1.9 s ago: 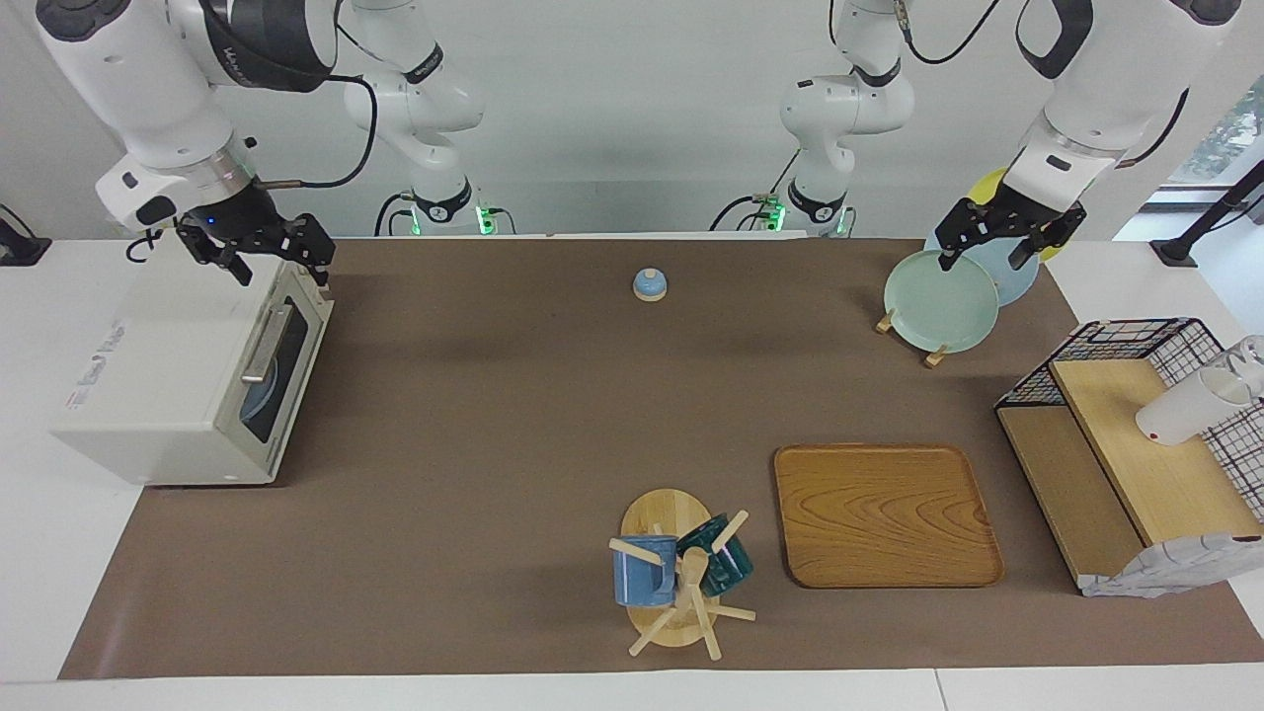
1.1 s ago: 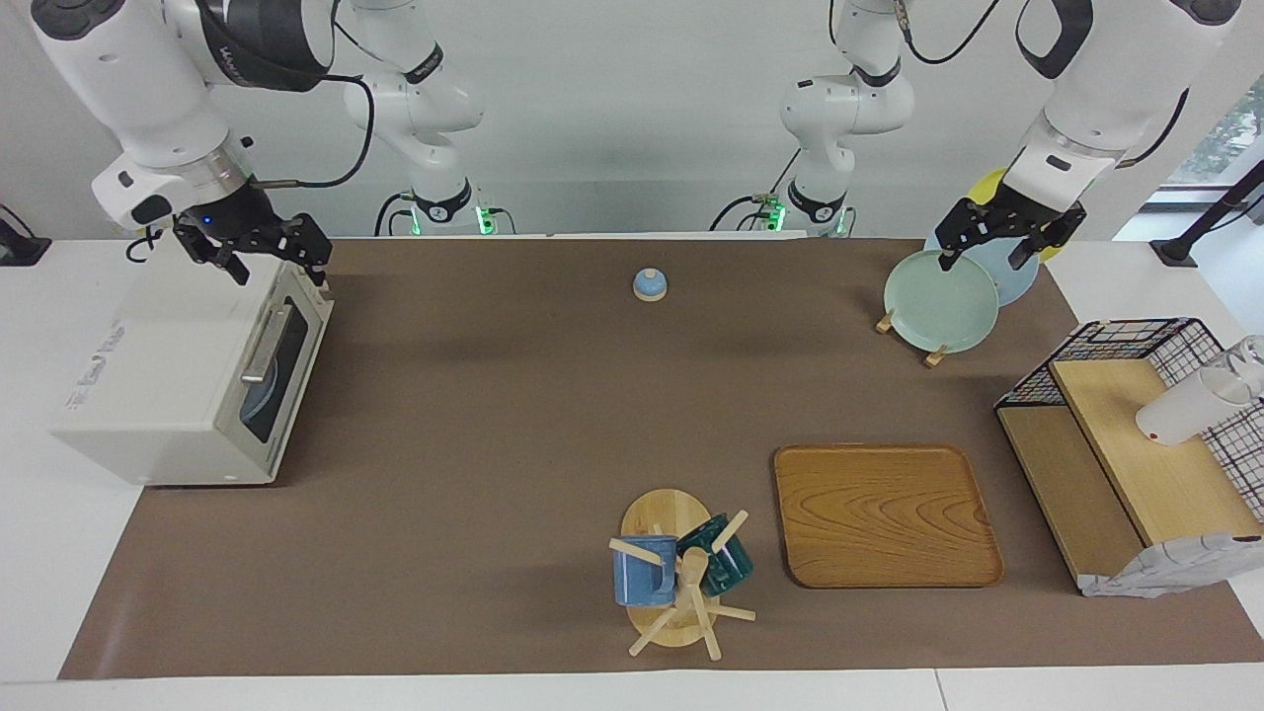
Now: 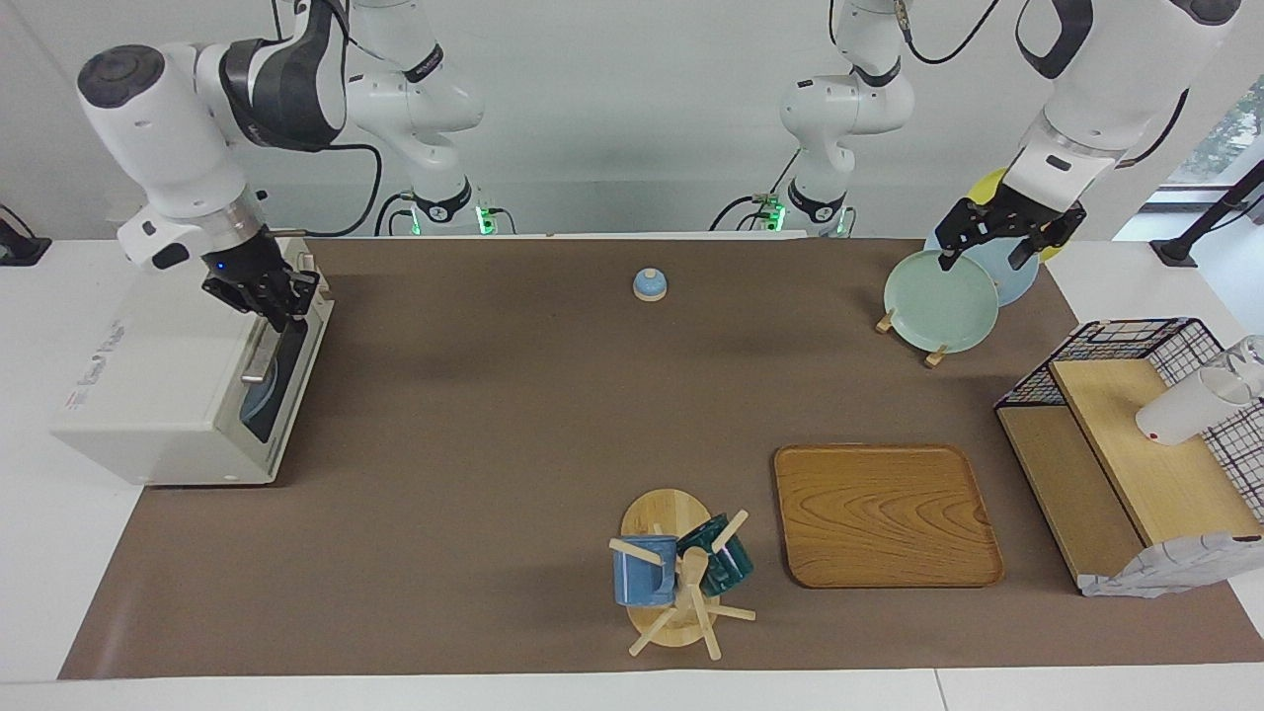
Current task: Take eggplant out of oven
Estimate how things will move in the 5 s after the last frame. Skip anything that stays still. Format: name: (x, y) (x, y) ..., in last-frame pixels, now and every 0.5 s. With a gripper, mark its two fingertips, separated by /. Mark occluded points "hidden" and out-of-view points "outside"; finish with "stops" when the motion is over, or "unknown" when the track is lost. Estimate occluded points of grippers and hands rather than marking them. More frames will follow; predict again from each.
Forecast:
toaster oven door: (282, 369) (282, 369) (282, 369) (284, 369) (306, 373) (333, 388) (343, 397) stops
light blue plate: (247, 383) (247, 383) (247, 383) (247, 383) (249, 383) (265, 385) (274, 388) stops
robot's right gripper: (290, 340)/(291, 340) (273, 340)/(274, 340) (277, 341)/(278, 341) (283, 344)/(284, 344) (344, 362)/(345, 362) (383, 394)/(384, 394) (399, 415)/(400, 415) (404, 406)/(406, 406) (312, 387)/(335, 390) (321, 395)/(342, 397) (327, 390)/(330, 390)

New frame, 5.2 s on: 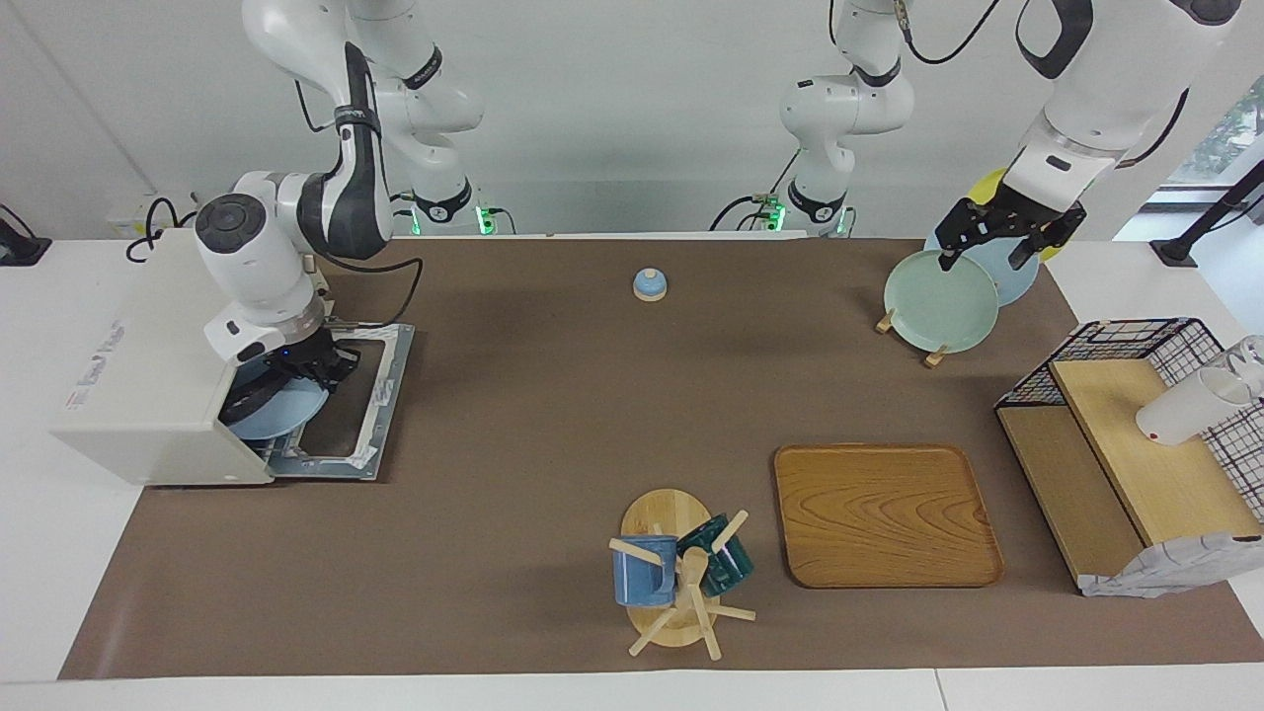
light blue plate: (275, 391) (380, 390) (503, 386) (626, 390) (650, 396) stops
dark purple eggplant: (257, 391) (360, 392) (483, 384) (606, 387) (639, 396) (643, 397) (649, 396) (652, 398) stops
robot's left gripper: (949, 265)/(1014, 263) (948, 264)/(1013, 262) (951, 266)/(1015, 264) (957, 280)/(1022, 277) (963, 309)/(1027, 306) (908, 382)/(965, 383) (764, 385)/(820, 398) (646, 359)/(696, 378) (626, 370)/(674, 389) (628, 381)/(666, 395) (640, 391)/(654, 396)
robot's right gripper: (332, 385)/(335, 385) (443, 376)/(445, 376) (592, 371)/(594, 371) (697, 391)/(698, 391) (701, 397)/(706, 398) (646, 390)/(664, 393) (491, 410)/(491, 410) (447, 421)/(447, 421) (404, 420)/(404, 420) (397, 420)/(397, 420) (387, 407)/(388, 407)

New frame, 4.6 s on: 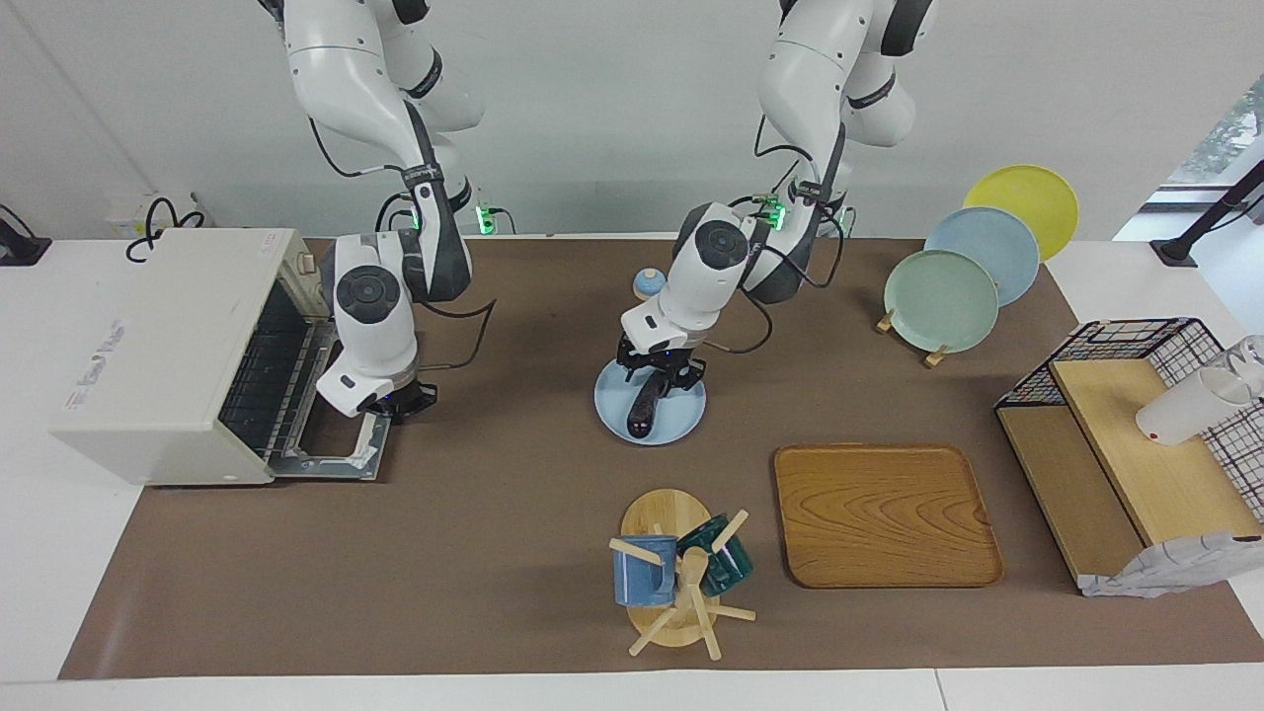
toaster oven door: (344, 399) (329, 386) (289, 369) stops
dark purple eggplant: (648, 401) (662, 411) (791, 442) (868, 478) (888, 499) (893, 515) (897, 527) stops
robot's left gripper: (627, 382)/(663, 396) (647, 395)/(660, 399) (772, 418)/(788, 420) (886, 488)/(901, 487) (893, 516)/(908, 515) (881, 515)/(896, 515) (877, 513)/(930, 512) (943, 437)/(1003, 435) (960, 302)/(1026, 297) (924, 258)/(989, 253) (919, 261)/(982, 256)
robot's right gripper: (397, 419)/(397, 419) (375, 397)/(376, 397) (295, 363)/(296, 363) (271, 344)/(274, 344) (256, 328)/(304, 324) (258, 299)/(327, 293) (226, 269)/(299, 265) (195, 252)/(273, 251) (200, 255)/(277, 253) stops

